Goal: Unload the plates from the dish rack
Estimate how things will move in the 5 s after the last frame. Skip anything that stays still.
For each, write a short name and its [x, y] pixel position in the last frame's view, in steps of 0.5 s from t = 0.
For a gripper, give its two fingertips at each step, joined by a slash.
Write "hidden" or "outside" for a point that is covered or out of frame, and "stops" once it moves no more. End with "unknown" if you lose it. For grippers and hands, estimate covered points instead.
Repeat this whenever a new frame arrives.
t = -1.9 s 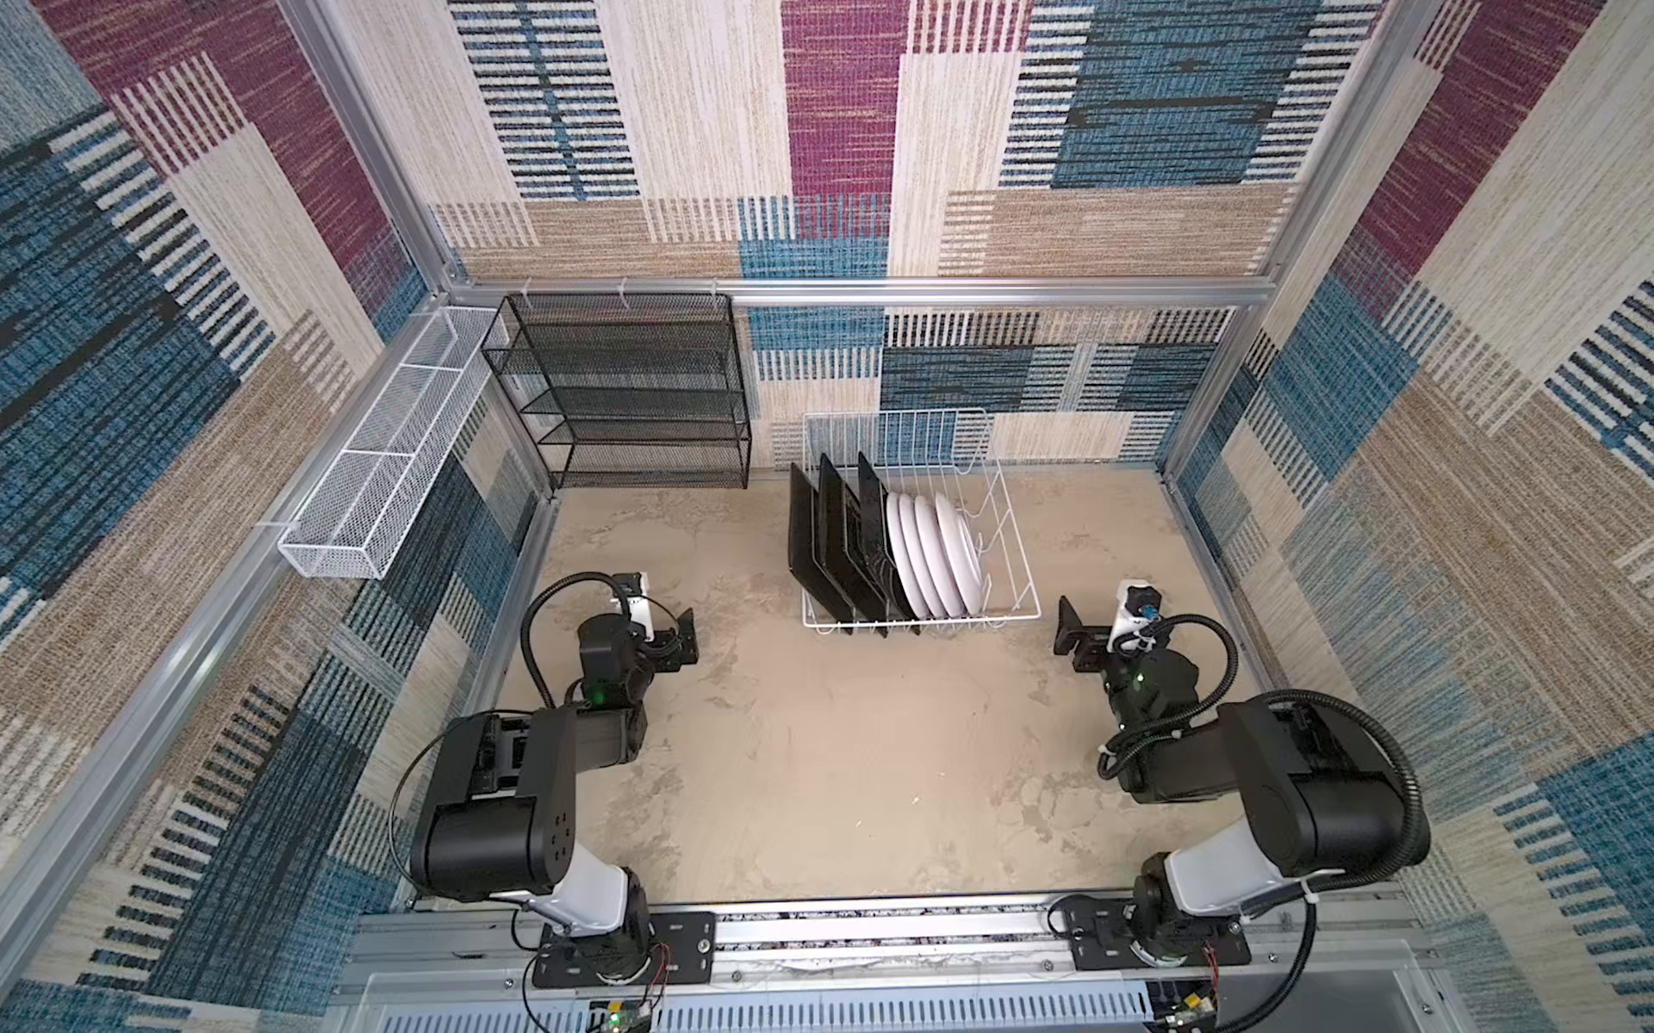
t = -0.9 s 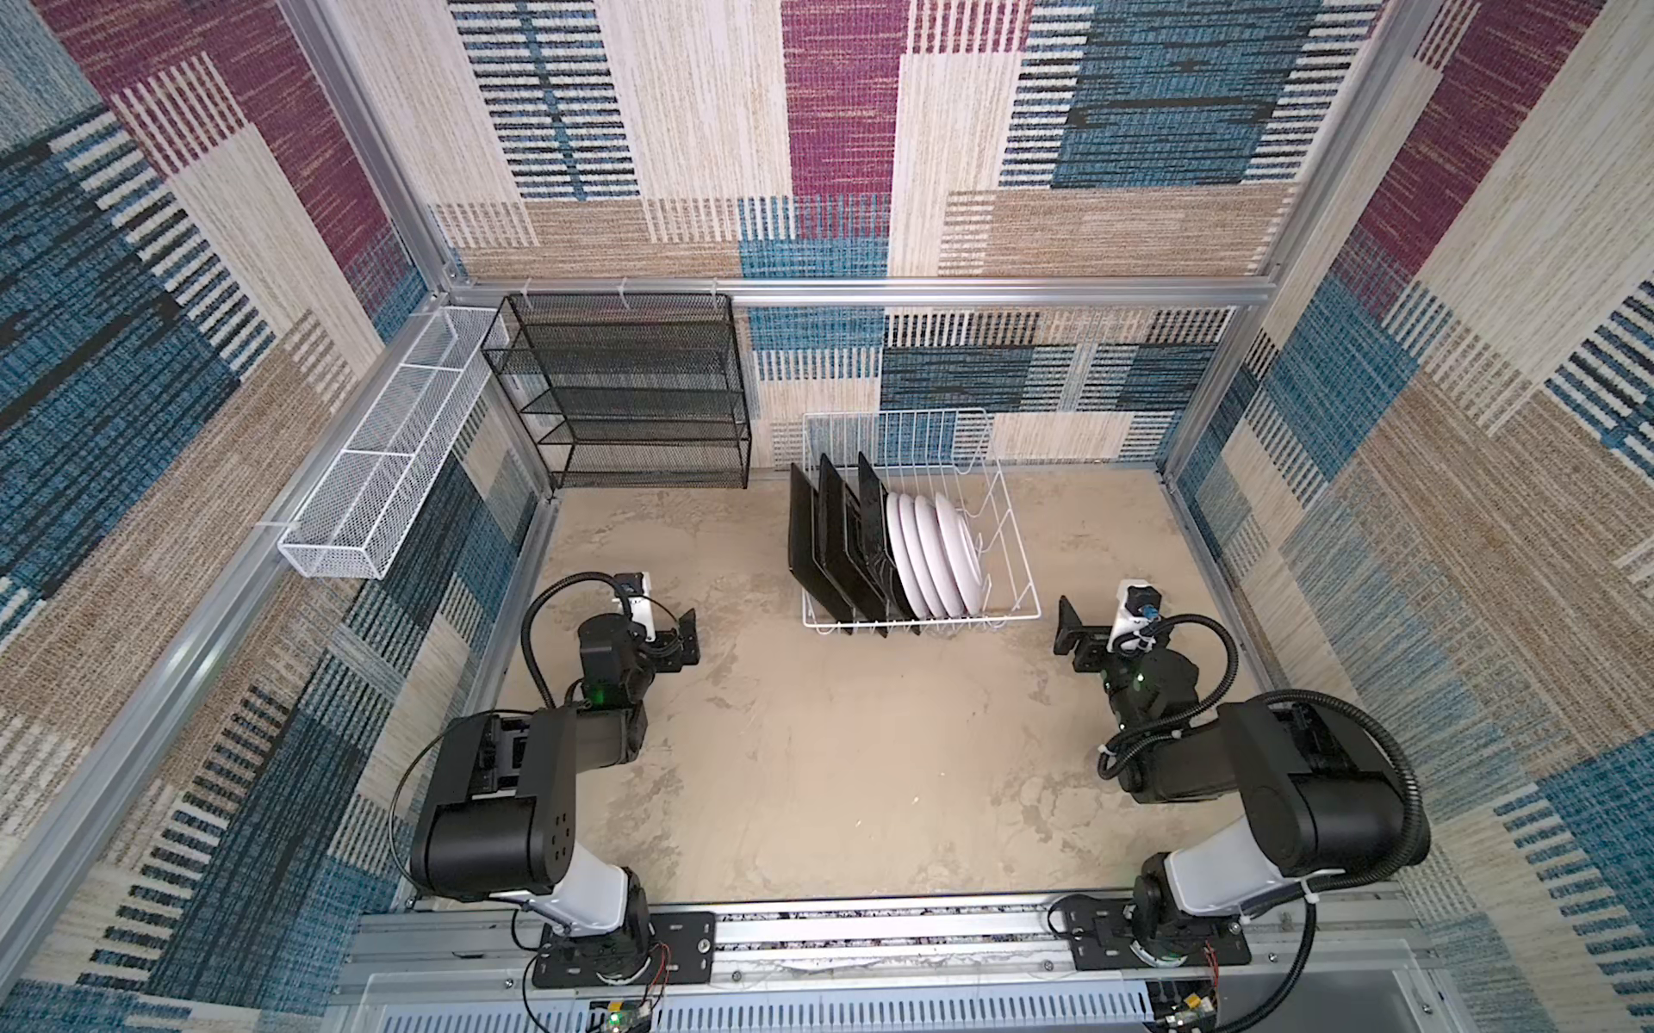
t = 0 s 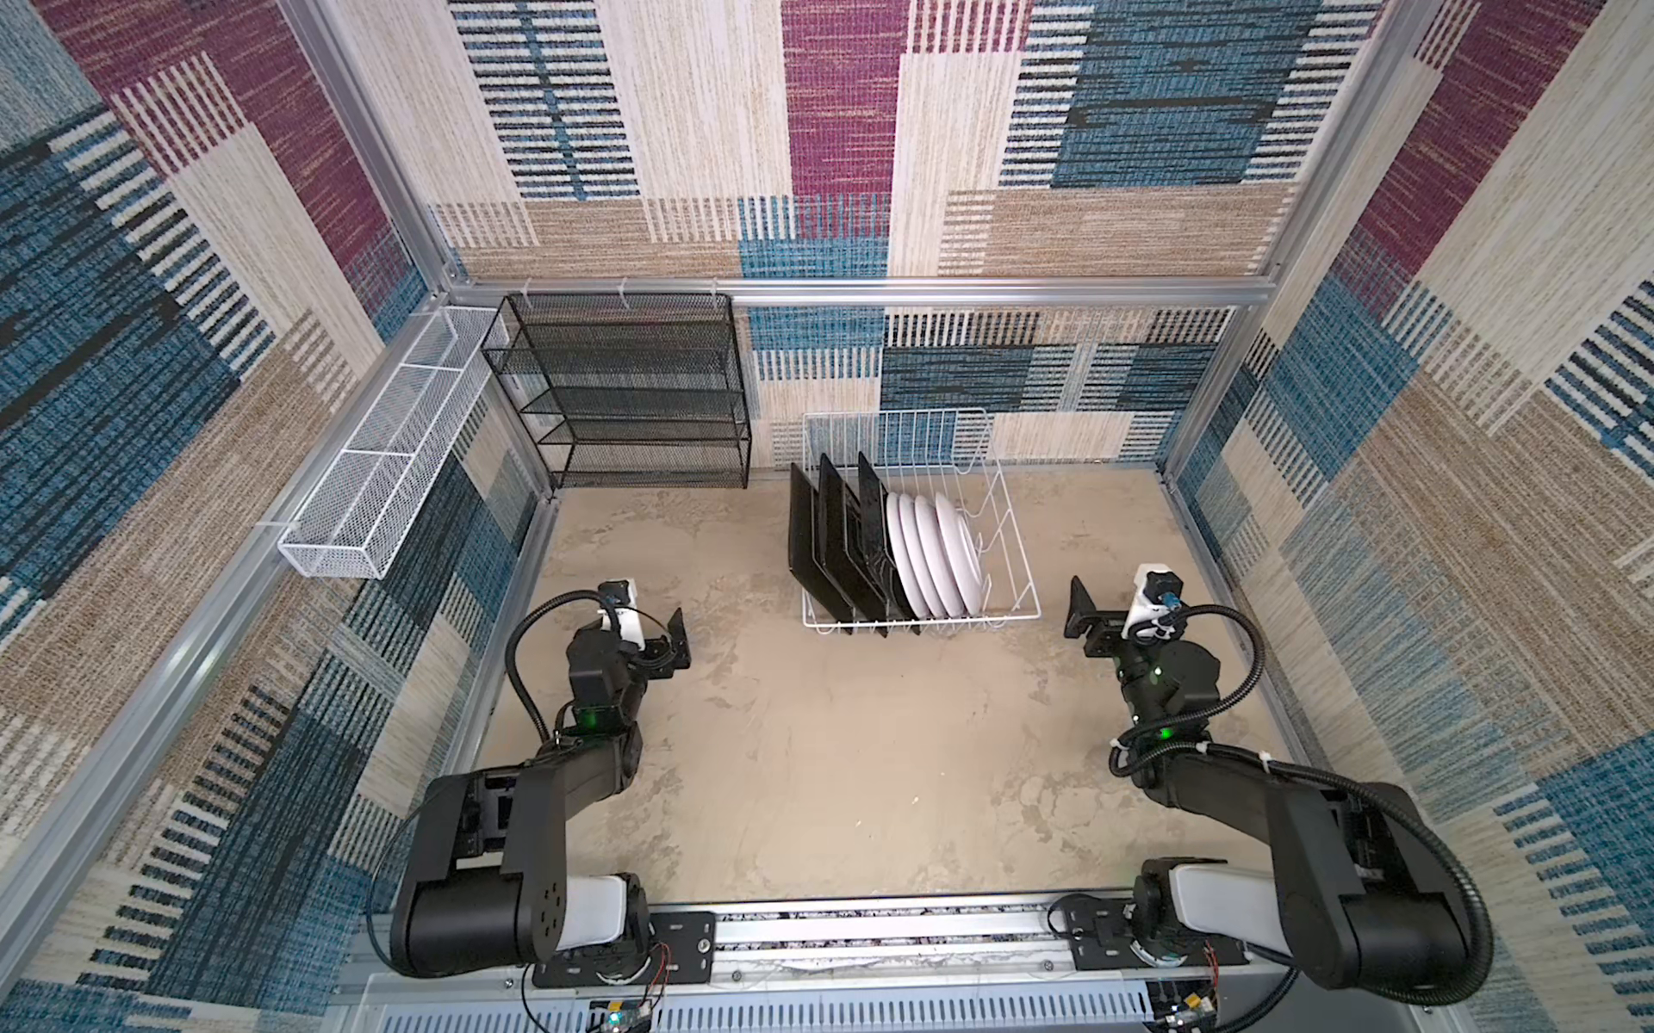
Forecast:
robot's left gripper: [615, 618]/[678, 614] [593, 559]/[663, 554] [638, 521]/[701, 517] [730, 538]/[783, 532] [771, 532]/[807, 522] [789, 529]/[815, 521] [799, 534]/[819, 528] [808, 540]/[821, 535] [818, 538]/[824, 535] [817, 538]/[823, 535] [808, 527]/[815, 524]
robot's right gripper: [1076, 580]/[1146, 581] [1097, 550]/[1172, 555] [1069, 511]/[1135, 507] [1038, 504]/[1093, 494] [1030, 515]/[1079, 505] stops

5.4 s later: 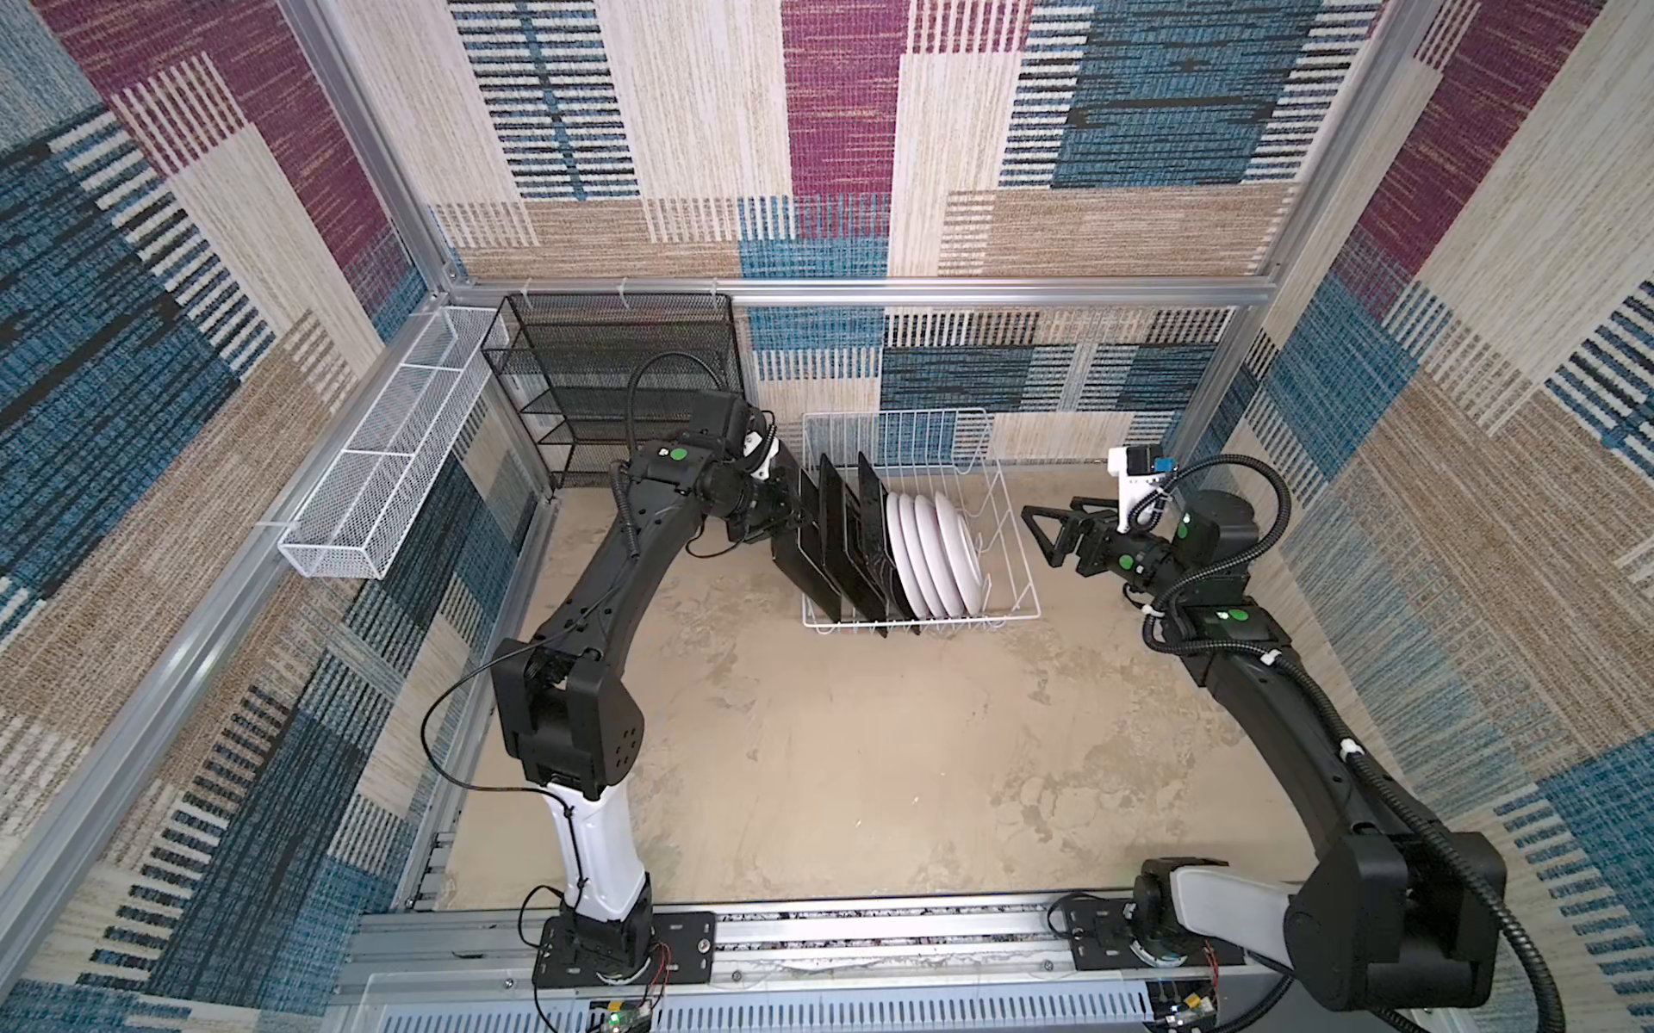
black square plate: [806, 535] [783, 519] [761, 499] [750, 473] [776, 487] [814, 486] [829, 490] [837, 492] stops
robot's left gripper: [802, 521]/[809, 518] [780, 514]/[787, 511] [759, 478]/[766, 477] [753, 474]/[761, 477] [769, 502]/[775, 508] [799, 509]/[803, 517] [818, 525]/[820, 533] [825, 525]/[827, 532] [828, 525]/[829, 532] [830, 523]/[832, 530] [826, 505]/[834, 539]
robot's right gripper: [1025, 510]/[1071, 502] [1023, 510]/[1068, 502] [1019, 500]/[1059, 497] [1004, 478]/[1032, 485] [968, 462]/[991, 474] [943, 431]/[961, 448] [893, 449]/[912, 471] [875, 469]/[893, 490] [878, 487]/[890, 502] [884, 492]/[888, 499] [884, 482]/[887, 487]

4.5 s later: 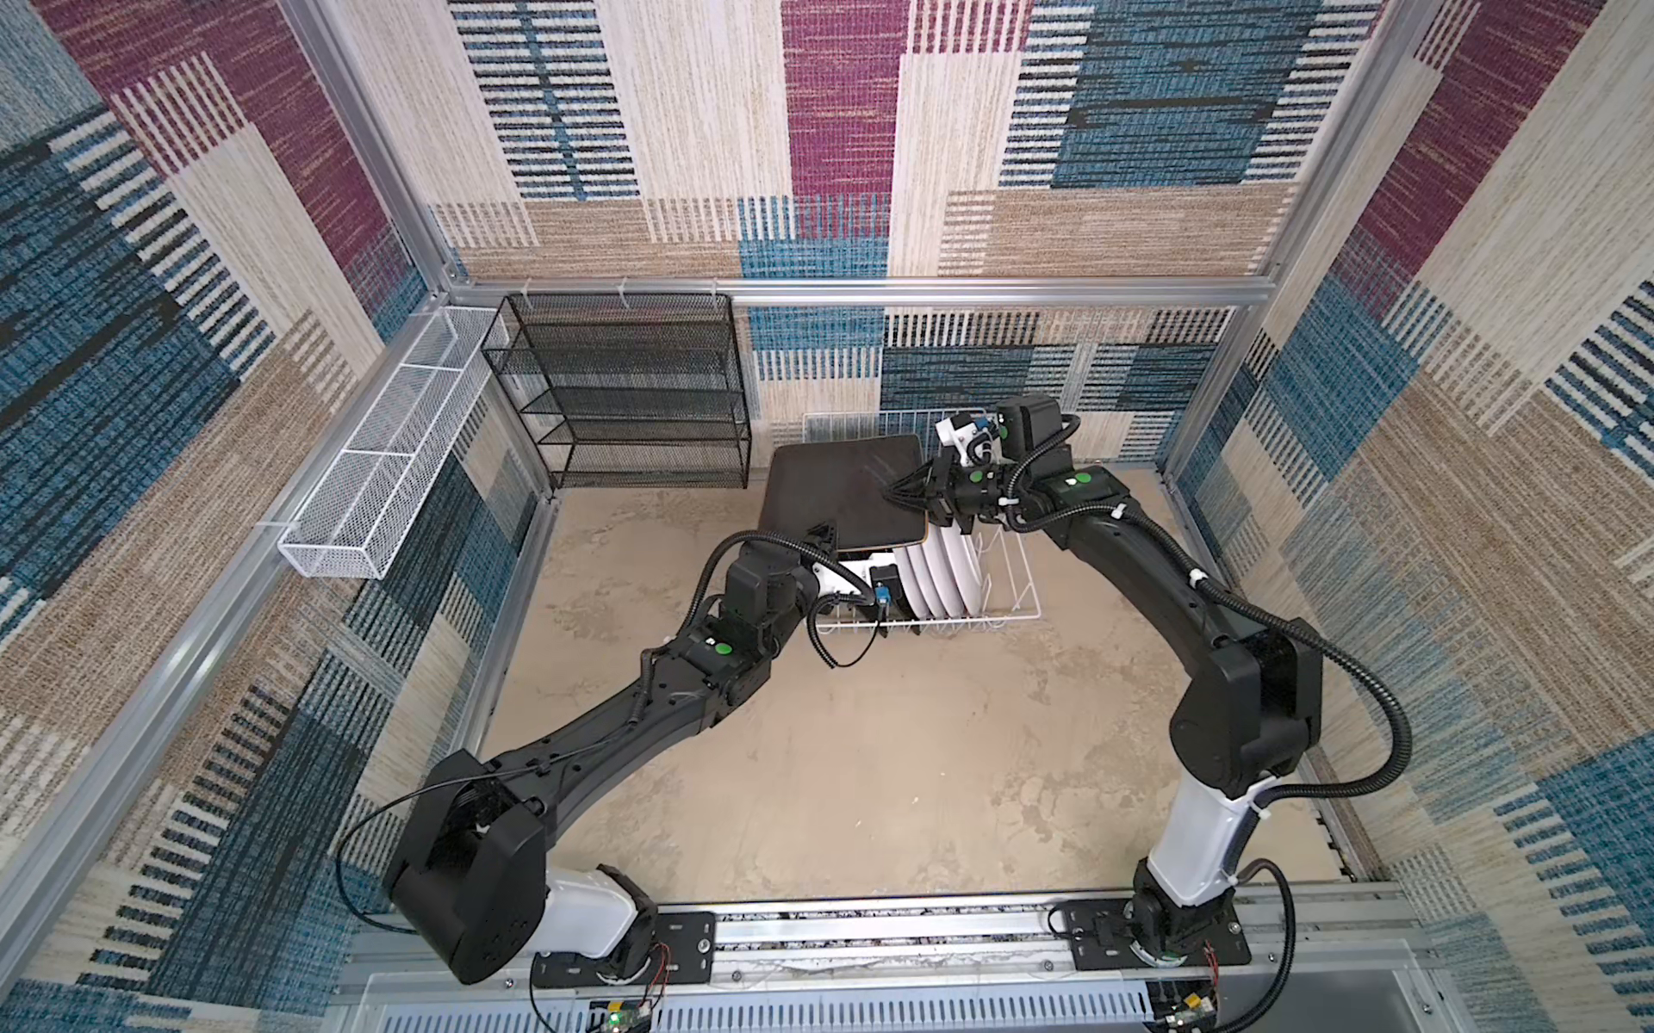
black square plate: [845, 493] [843, 488] [855, 418] [881, 436] [882, 448] [879, 459] [879, 470] [884, 469] [877, 473] [868, 478] [859, 483]
robot's left gripper: [830, 523]/[832, 530] [826, 504]/[834, 539] [821, 507]/[846, 561] [793, 454]/[845, 500] [758, 467]/[807, 473] [788, 495]/[826, 488] [814, 491]/[841, 480] [787, 491]/[816, 479] [793, 487]/[819, 470] [810, 482]/[822, 470] [813, 490]/[822, 480]
robot's right gripper: [884, 492]/[888, 499] [884, 482]/[887, 487] [899, 415]/[902, 420] [921, 433]/[924, 438] [929, 441]/[932, 444] [921, 457]/[923, 460] [920, 468]/[923, 471] [931, 453]/[933, 456] [923, 462]/[925, 465] [908, 472]/[910, 475] [901, 474]/[902, 477]

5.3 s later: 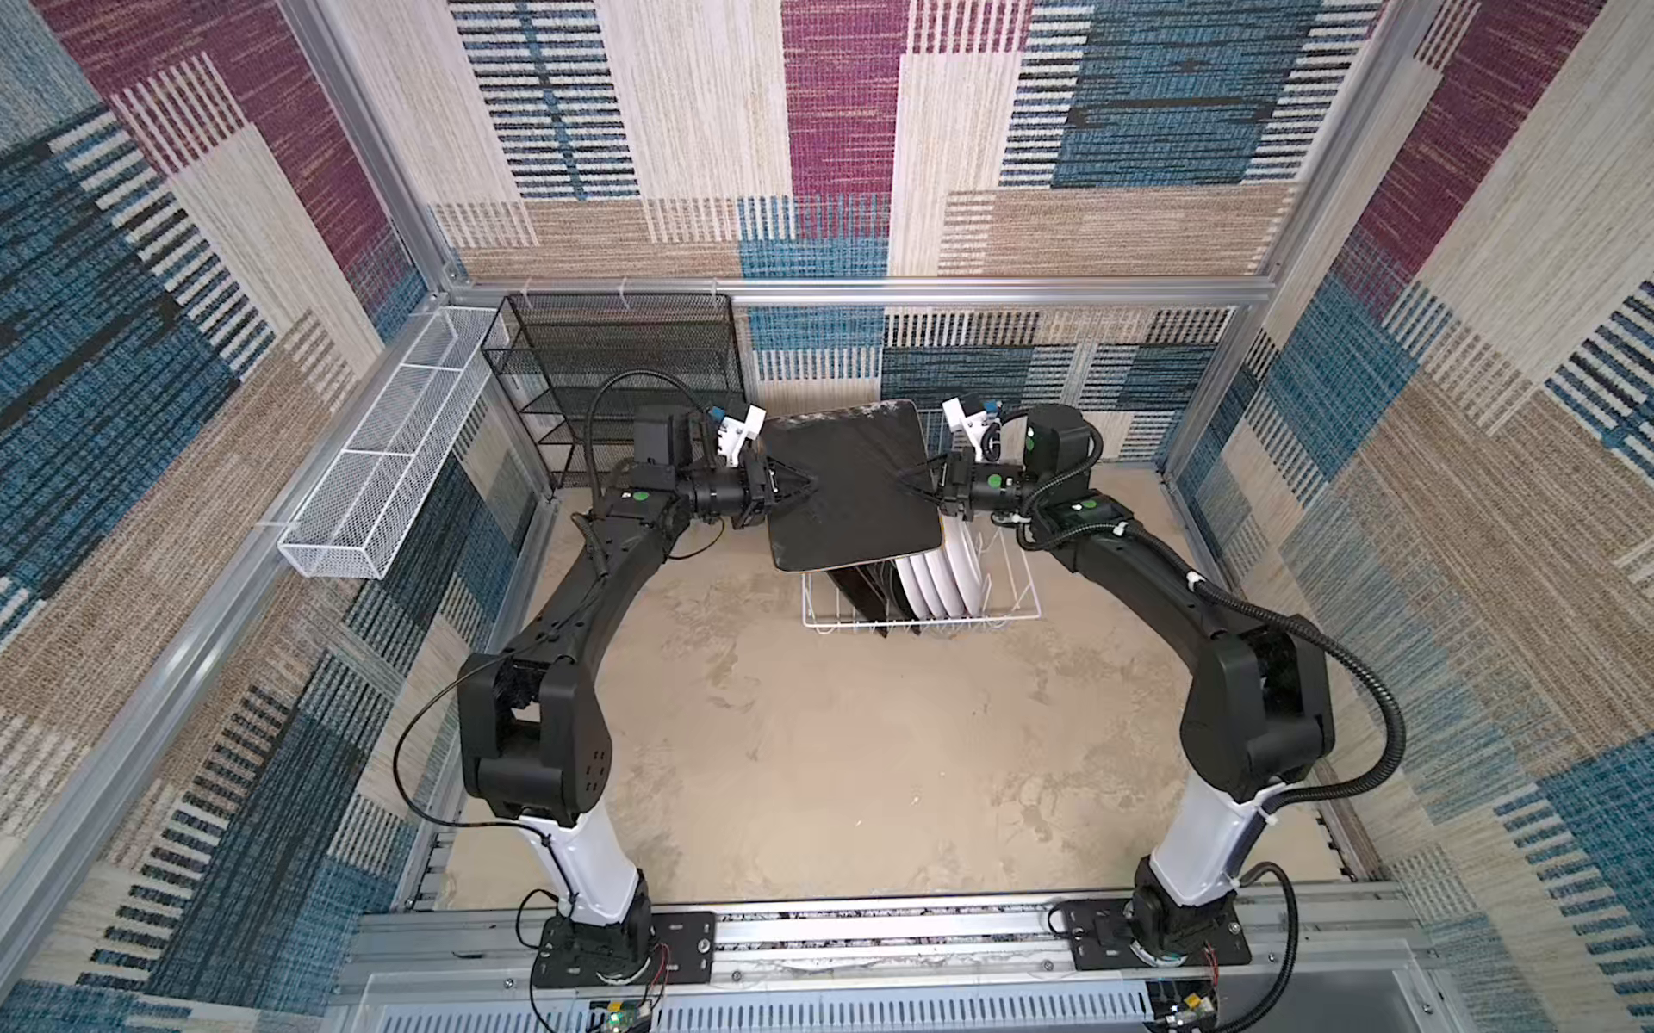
black square plate: [853, 488] [850, 491] [853, 480] [850, 480] [817, 469] [771, 471] [703, 495] [684, 538] [682, 560] [678, 577] [687, 584]
robot's left gripper: [815, 490]/[820, 484] [813, 489]/[822, 477] [814, 478]/[816, 474] [808, 474]/[811, 471] [784, 459]/[787, 456] [733, 458]/[739, 456] [670, 482]/[678, 480] [660, 519]/[667, 518] [659, 538]/[666, 537] [657, 562]/[663, 560] [662, 575]/[667, 572]
robot's right gripper: [889, 477]/[891, 480] [889, 481]/[891, 485] [891, 476]/[892, 480] [889, 469]/[892, 478] [898, 431]/[925, 443] [913, 465]/[958, 448] [889, 519]/[935, 475] [870, 547]/[913, 493] [869, 549]/[913, 497] stops

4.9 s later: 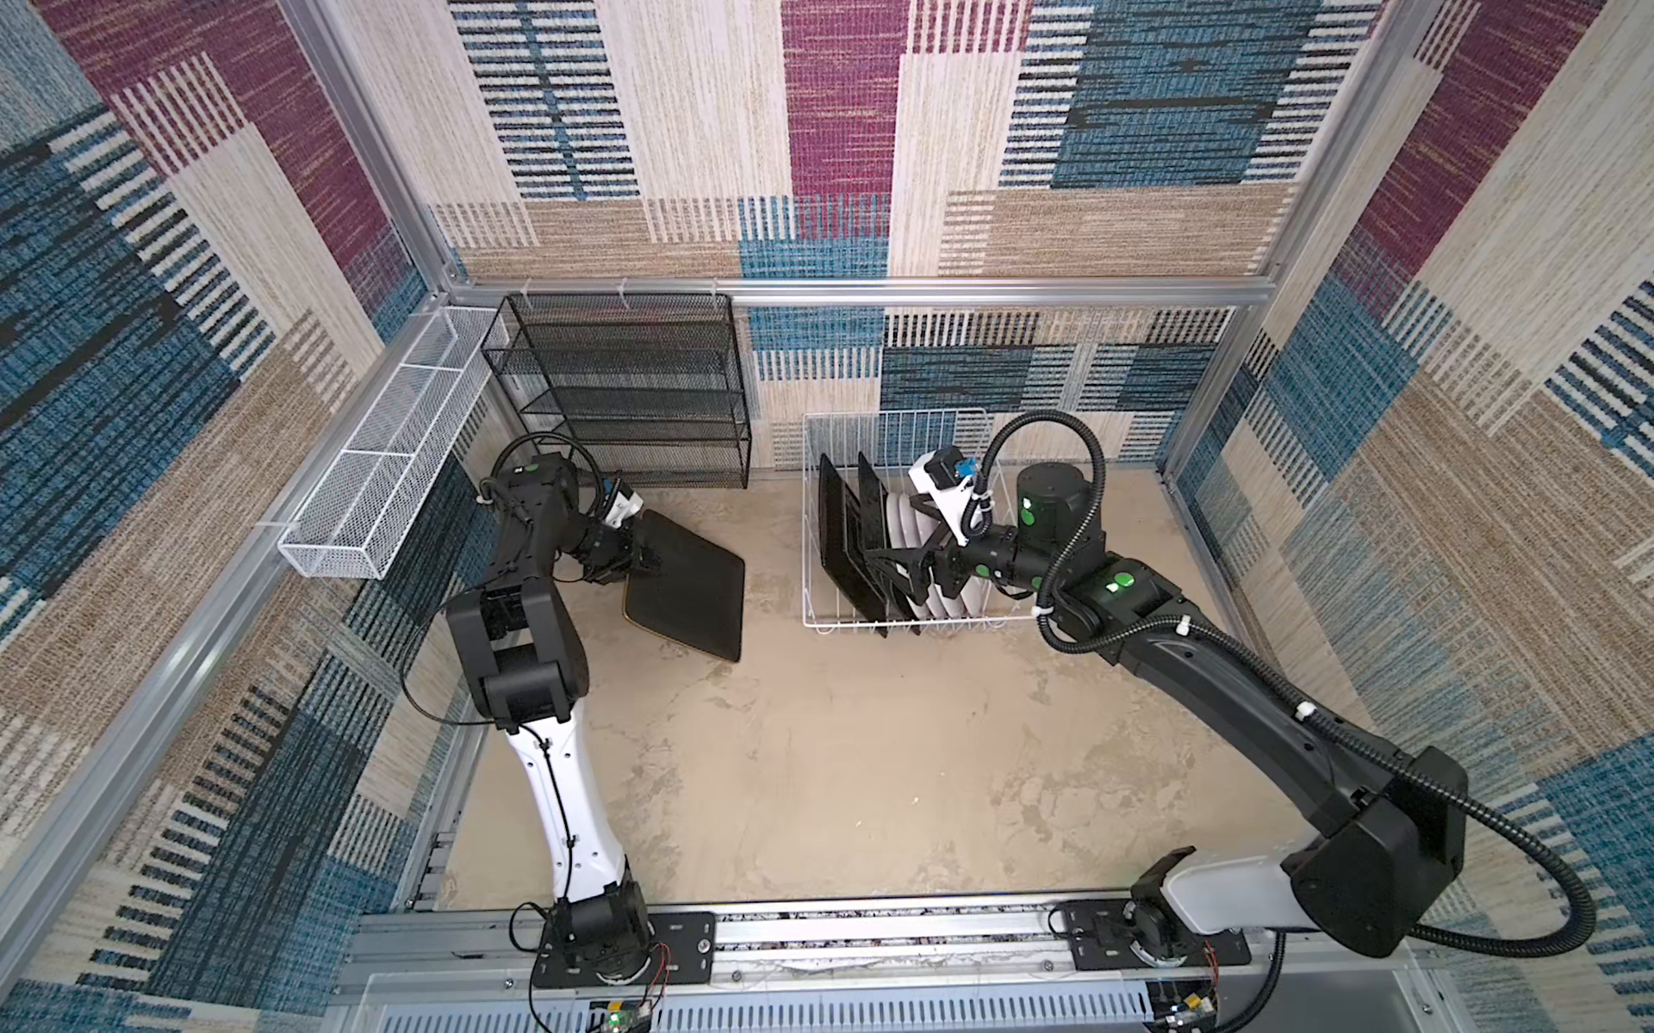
robot's left gripper: [660, 574]/[665, 571] [665, 574]/[670, 571] [657, 590]/[669, 583] [655, 595]/[670, 586] [651, 599]/[670, 588] [636, 610]/[660, 599] [622, 592]/[649, 581] [638, 526]/[673, 516] [711, 499]/[756, 490] [776, 520]/[816, 509] [823, 534]/[854, 524]
robot's right gripper: [868, 555]/[909, 503] [866, 575]/[904, 523] [867, 581]/[904, 529] [867, 580]/[905, 528] [868, 577]/[907, 525] [869, 575]/[909, 523] [875, 565]/[919, 515] [892, 554]/[944, 509] [901, 540]/[958, 502] [893, 542]/[949, 511] [890, 547]/[944, 518]

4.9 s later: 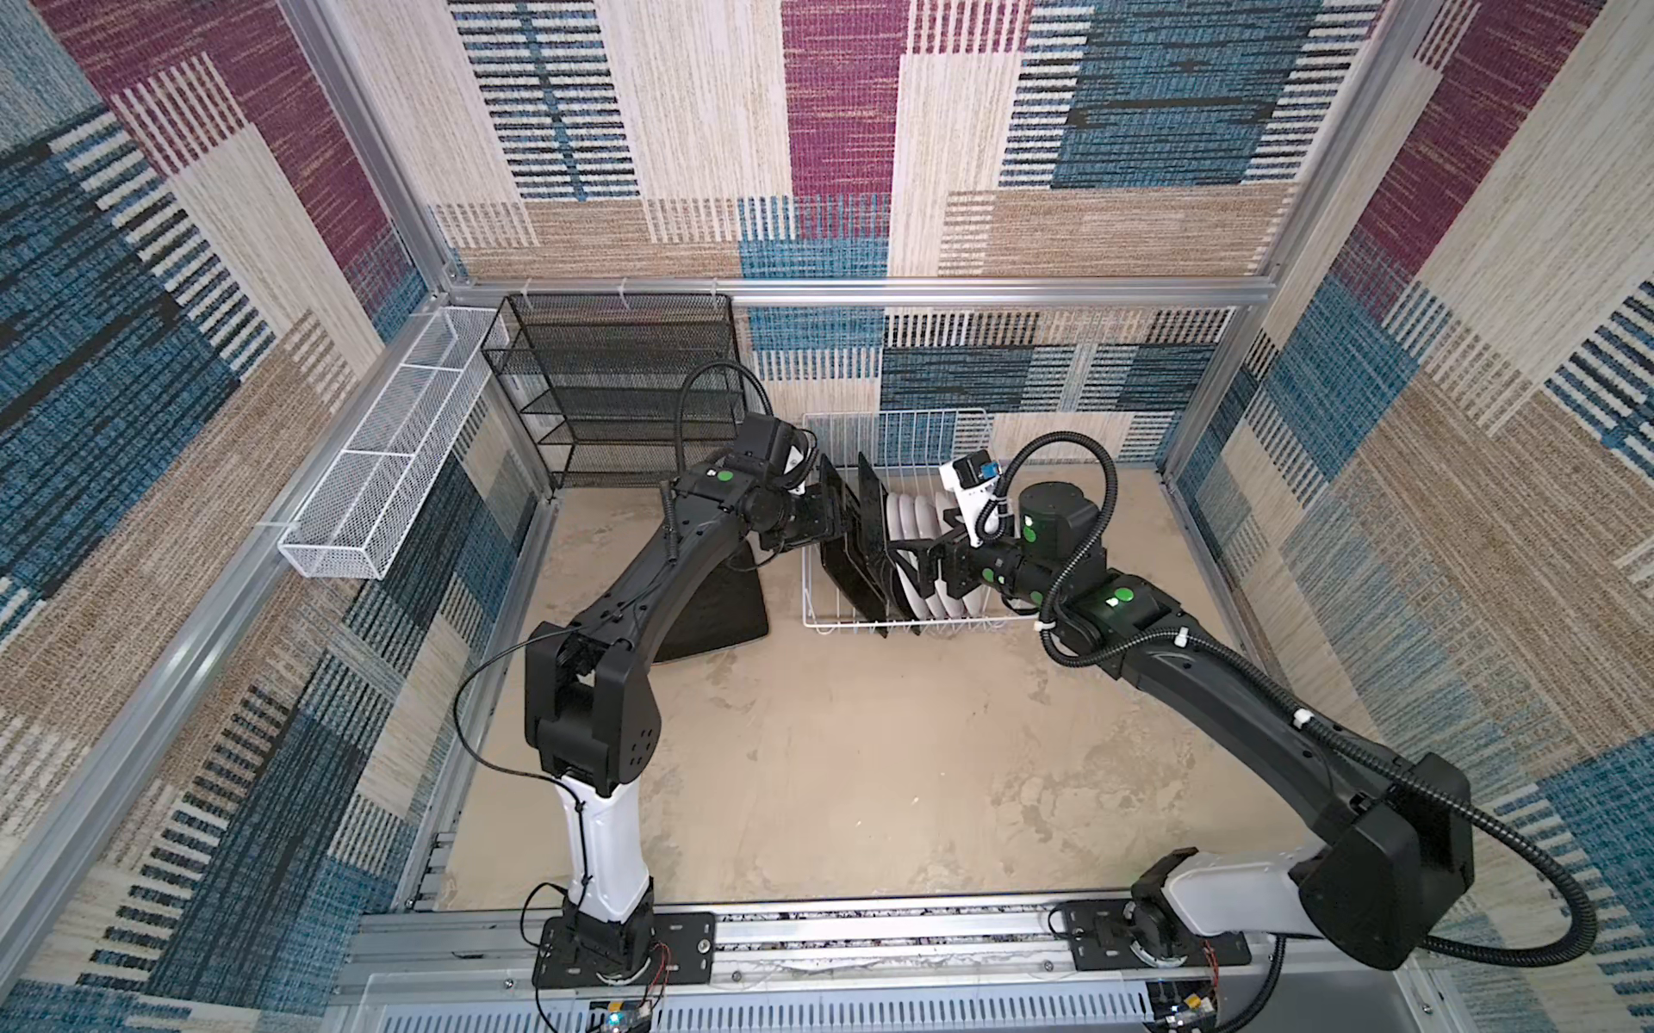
black square plate: [850, 545] [850, 545] [852, 545] [855, 545] [854, 543] [848, 534] [840, 526] [827, 523] [814, 523] [798, 515] [786, 504]
robot's left gripper: [816, 534]/[850, 525] [832, 533]/[855, 525] [842, 530]/[853, 526] [849, 529]/[856, 525] [848, 527]/[855, 523] [846, 523]/[853, 519] [838, 512]/[846, 508] [822, 508]/[830, 504] [807, 508]/[815, 504] [794, 504]/[802, 501] [781, 496]/[789, 495]

